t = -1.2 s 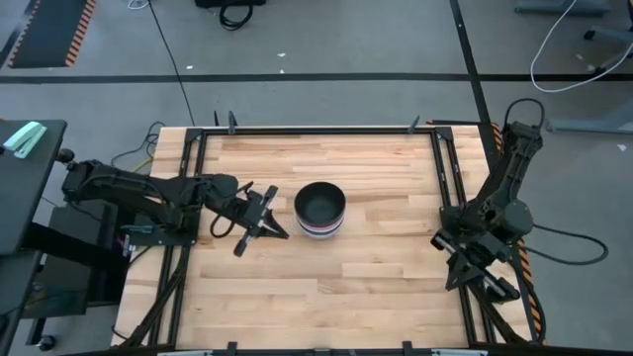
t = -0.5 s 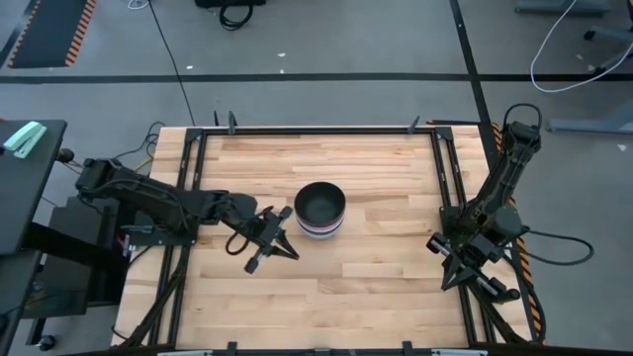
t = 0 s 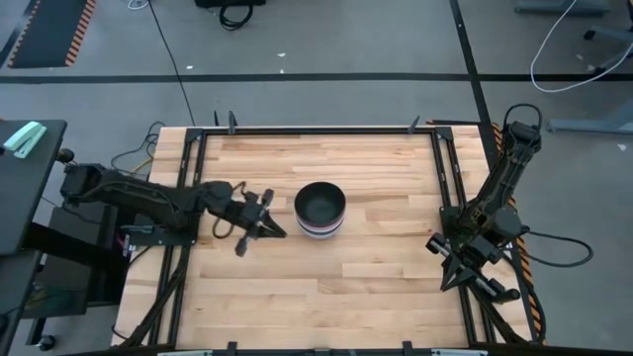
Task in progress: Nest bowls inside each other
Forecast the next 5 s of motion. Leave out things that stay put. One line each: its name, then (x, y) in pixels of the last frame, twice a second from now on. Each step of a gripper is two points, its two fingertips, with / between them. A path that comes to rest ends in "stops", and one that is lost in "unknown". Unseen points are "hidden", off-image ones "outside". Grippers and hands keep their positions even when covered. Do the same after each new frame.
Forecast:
robot's left gripper: (288, 235)/(287, 237) (259, 219)/(258, 221) (245, 203)/(244, 205) (233, 200)/(233, 202) (235, 203)/(234, 206) (236, 214)/(234, 216) (237, 218)/(236, 219) (235, 215)/(234, 217) (218, 210)/(217, 212) (209, 211)/(208, 212) (213, 212)/(212, 214)
robot's right gripper: (443, 292)/(442, 291) (450, 279)/(449, 278) (452, 258)/(451, 257) (465, 238)/(463, 237) (469, 229)/(468, 228) (464, 233)/(462, 232) (458, 239)/(457, 238) (456, 243)/(454, 242) (457, 240)/(456, 239) (458, 238)/(457, 238) (449, 256)/(448, 255)

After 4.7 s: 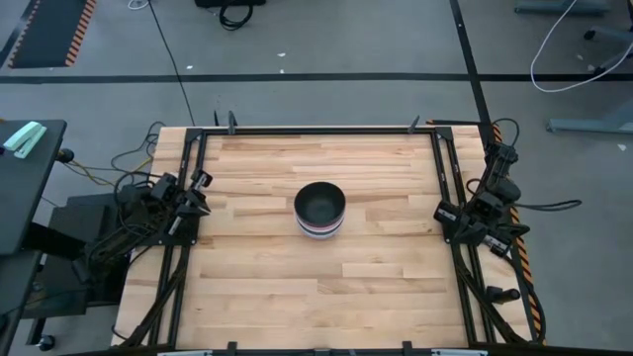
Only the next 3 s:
robot's left gripper: (210, 210)/(208, 212) (219, 214)/(218, 216) (228, 215)/(227, 216) stops
robot's right gripper: (457, 240)/(455, 239) (442, 265)/(441, 264) (433, 273)/(432, 272) (429, 268)/(428, 267) stops

